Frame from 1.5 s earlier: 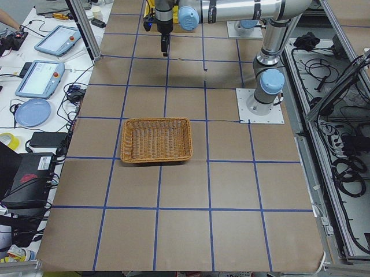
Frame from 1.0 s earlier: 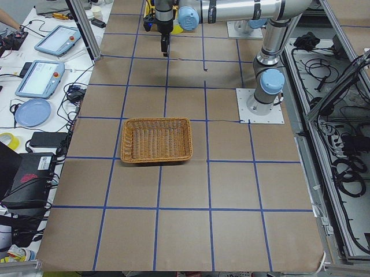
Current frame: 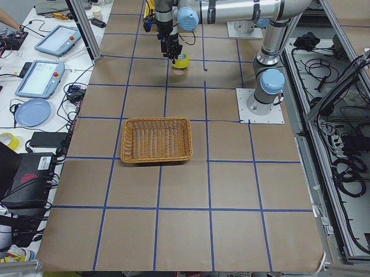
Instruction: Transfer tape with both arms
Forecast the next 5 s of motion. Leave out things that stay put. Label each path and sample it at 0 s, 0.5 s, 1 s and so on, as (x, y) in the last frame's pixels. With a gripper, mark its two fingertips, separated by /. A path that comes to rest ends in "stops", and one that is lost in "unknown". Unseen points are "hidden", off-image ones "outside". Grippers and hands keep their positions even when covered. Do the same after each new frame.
yellow tape roll: (180, 61) (178, 63) (177, 64) (178, 64) (178, 64) (178, 64) (179, 65) (179, 65) (179, 64) (172, 74) (164, 85)
left gripper: (165, 57)/(165, 53) (166, 56)/(166, 52) (170, 56)/(170, 52) (175, 57)/(175, 53) (174, 62)/(175, 58) (173, 68)/(174, 63) (173, 72)/(174, 67) (177, 72)/(177, 67) (177, 71)/(177, 68) (170, 81)/(170, 78) (160, 93)/(161, 89)
right gripper: (173, 63)/(176, 61) (170, 48)/(175, 45) outside outside outside outside outside outside outside outside outside

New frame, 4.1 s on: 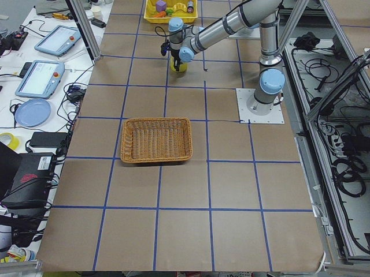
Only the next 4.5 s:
yellow tape roll: (179, 64) (170, 75) (162, 87) (160, 106) (164, 127) (163, 134) stops
left gripper: (177, 71)/(177, 68) (168, 83)/(169, 80) (159, 95)/(160, 91) (155, 115)/(157, 111) (158, 137)/(160, 132) (156, 138)/(158, 133) (150, 119)/(152, 114) (145, 100)/(146, 95) (155, 79)/(156, 74) (166, 58)/(166, 54)

